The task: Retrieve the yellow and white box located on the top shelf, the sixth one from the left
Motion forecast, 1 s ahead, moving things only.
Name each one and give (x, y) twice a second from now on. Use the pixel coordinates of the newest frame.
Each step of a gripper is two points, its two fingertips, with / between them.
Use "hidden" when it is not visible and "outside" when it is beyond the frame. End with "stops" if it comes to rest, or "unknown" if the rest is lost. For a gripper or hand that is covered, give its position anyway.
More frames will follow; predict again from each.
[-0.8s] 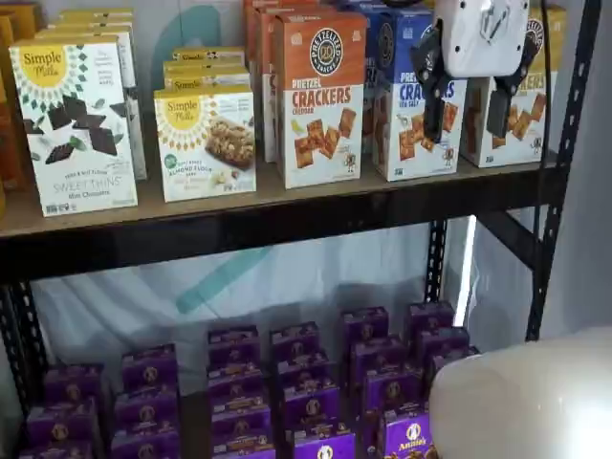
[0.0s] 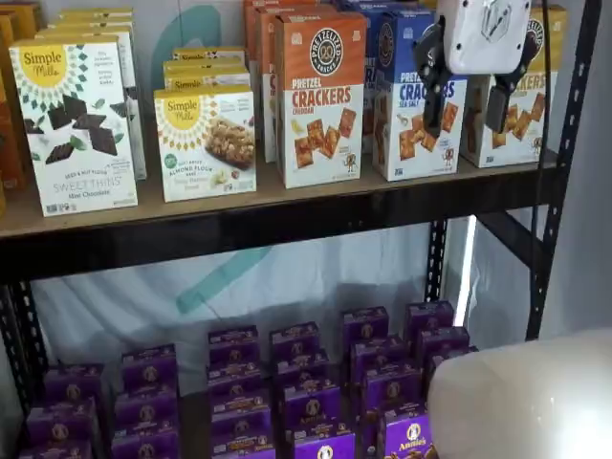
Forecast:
white gripper with black fingers: (434, 136)/(497, 131) (458, 120)/(516, 116) (477, 117)/(532, 114)

